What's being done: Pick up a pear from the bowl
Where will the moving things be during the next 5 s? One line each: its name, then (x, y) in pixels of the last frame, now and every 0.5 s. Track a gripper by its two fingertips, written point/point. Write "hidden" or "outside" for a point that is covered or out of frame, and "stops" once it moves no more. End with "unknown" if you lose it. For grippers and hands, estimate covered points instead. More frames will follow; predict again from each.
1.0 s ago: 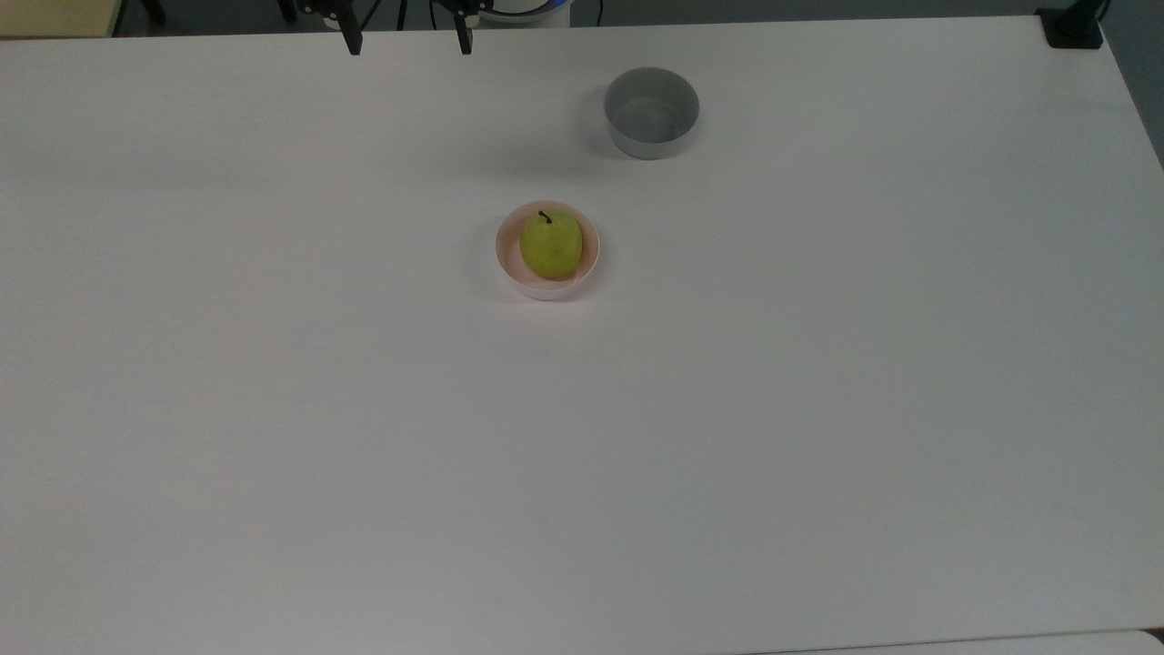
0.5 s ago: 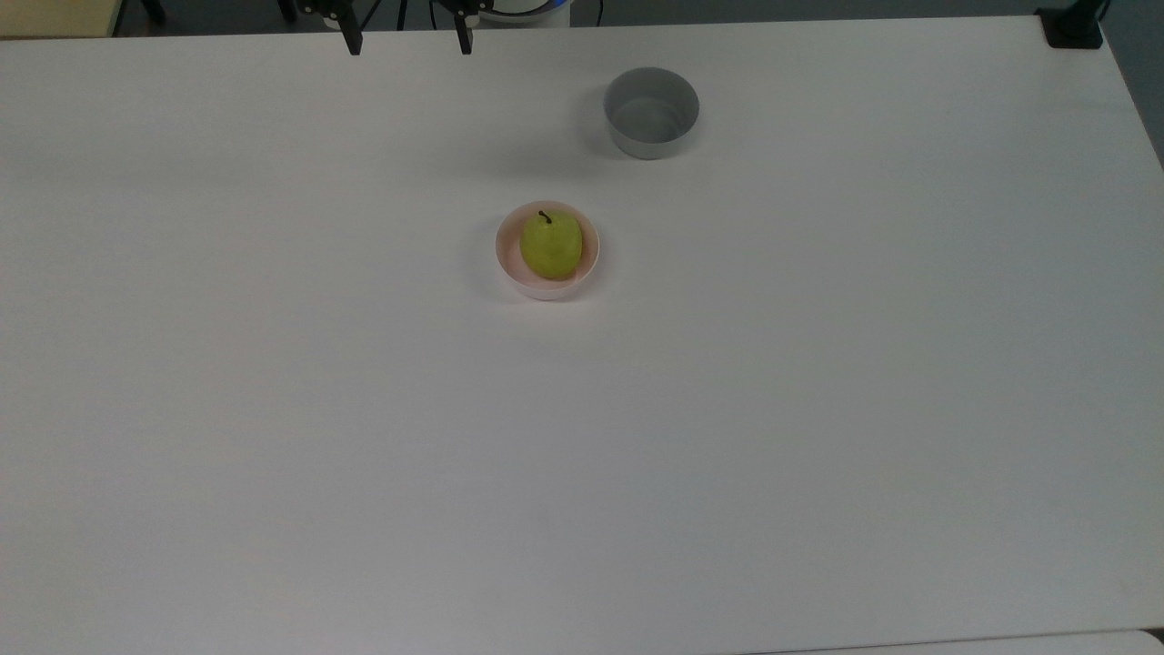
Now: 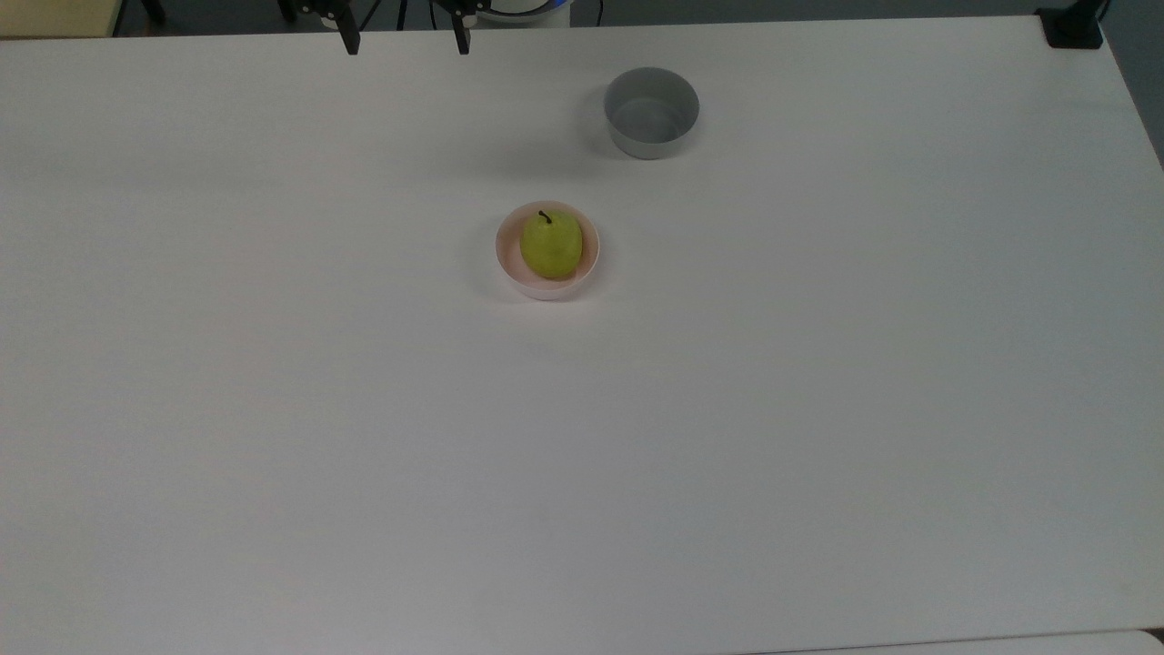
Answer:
green pear: (551, 246) (551, 246) (551, 246) (551, 246) (551, 246) (551, 246) (550, 246) (547, 246) (543, 244) (516, 227) (428, 202)
gripper: (362, 54)/(460, 56) (359, 58)/(460, 52) (397, 87)/(496, 73) (466, 167)/(557, 149) (492, 220)/(577, 206) (515, 251)/(596, 238) (518, 273)/(592, 262) (528, 281)/(579, 273) (523, 278)/(575, 271) (501, 249)/(557, 243) (393, 206)/(455, 204)

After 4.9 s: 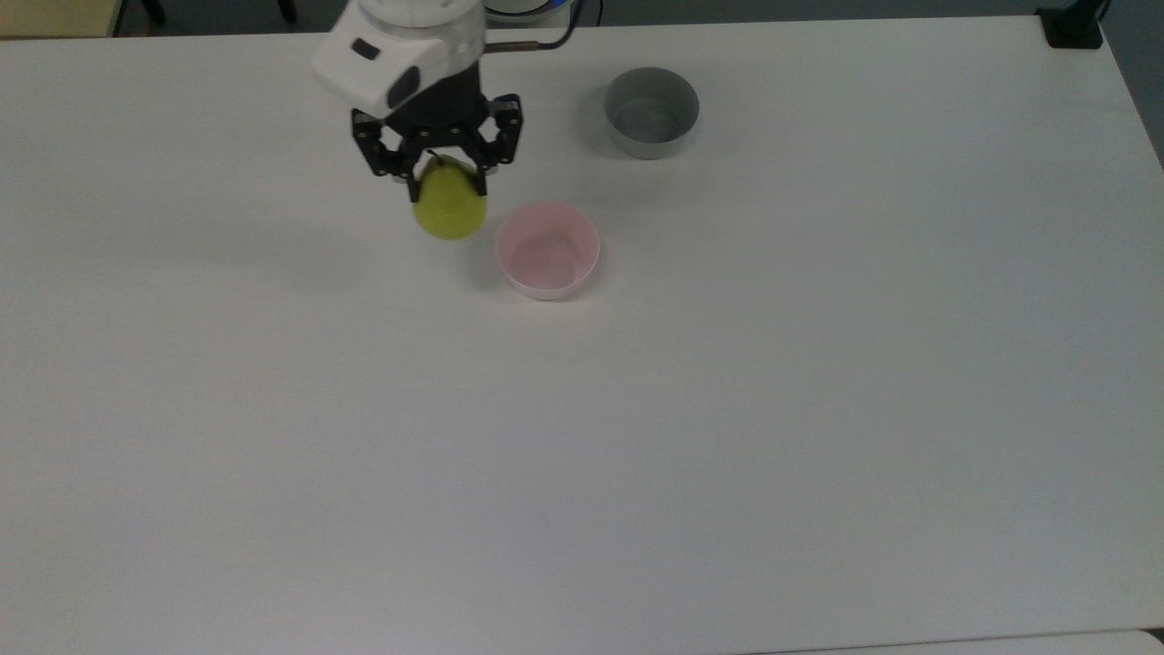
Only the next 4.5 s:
green pear: (449, 198) (335, 216) (260, 245) (260, 270) (269, 293) stops
gripper: (415, 209)/(477, 207) (286, 211)/(348, 211) (227, 251)/(284, 251) (229, 280)/(283, 281) (235, 302)/(288, 302) (231, 302)/(289, 303) (203, 250)/(288, 257) (256, 99)/(349, 113) (362, 29)/(460, 39) (374, 42)/(476, 43)

